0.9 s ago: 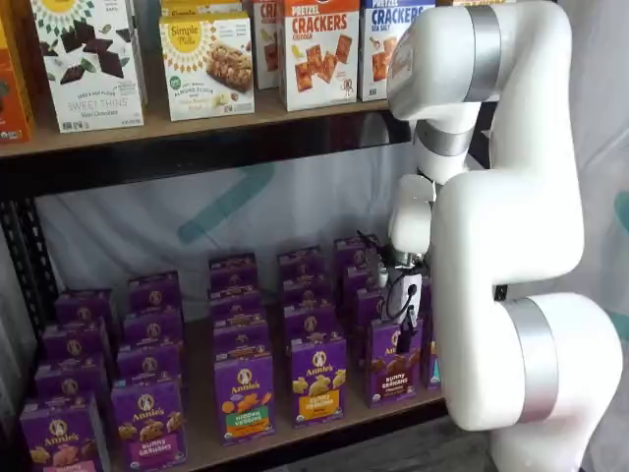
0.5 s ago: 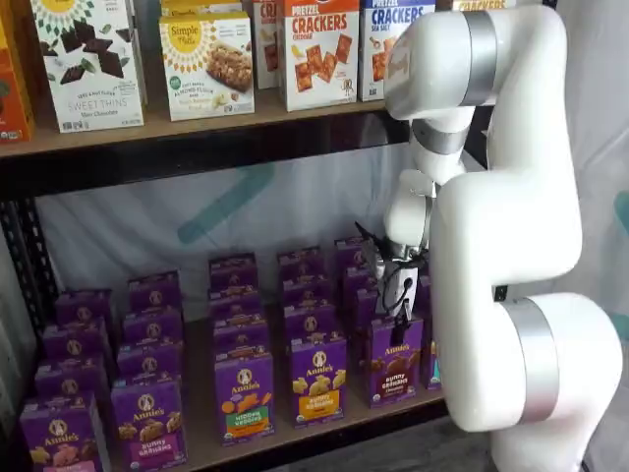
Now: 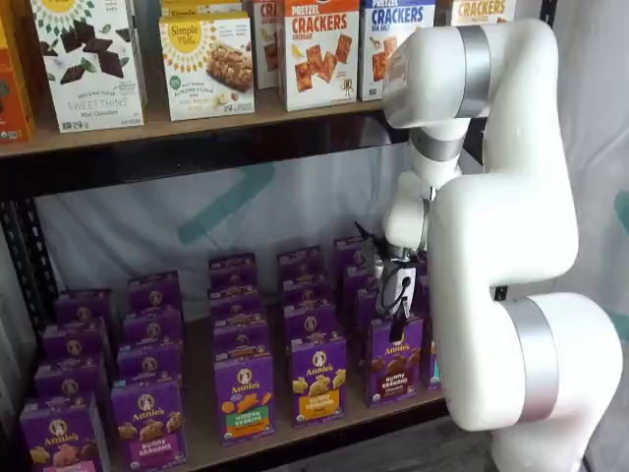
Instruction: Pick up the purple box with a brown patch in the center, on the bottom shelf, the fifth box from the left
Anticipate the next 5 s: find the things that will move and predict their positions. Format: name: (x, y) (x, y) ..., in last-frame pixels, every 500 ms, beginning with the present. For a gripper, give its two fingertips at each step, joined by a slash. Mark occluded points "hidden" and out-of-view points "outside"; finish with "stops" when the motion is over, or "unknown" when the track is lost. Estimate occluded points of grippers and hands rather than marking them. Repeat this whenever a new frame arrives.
purple chocolate Bunny Grahams box: (393, 361) (393, 361) (393, 361) (393, 361) (394, 361) (394, 361) (394, 361) (394, 363) (394, 364) (396, 367) (407, 372)
white gripper with black fingers: (395, 341)/(391, 326) (395, 346)/(390, 331) (394, 352)/(389, 336) (392, 355)/(388, 340) (391, 355)/(388, 342) (391, 354)/(388, 343) (390, 353)/(388, 343) (389, 353)/(388, 343) (389, 352)/(387, 342) (390, 353)/(389, 343) (401, 356)/(399, 346)

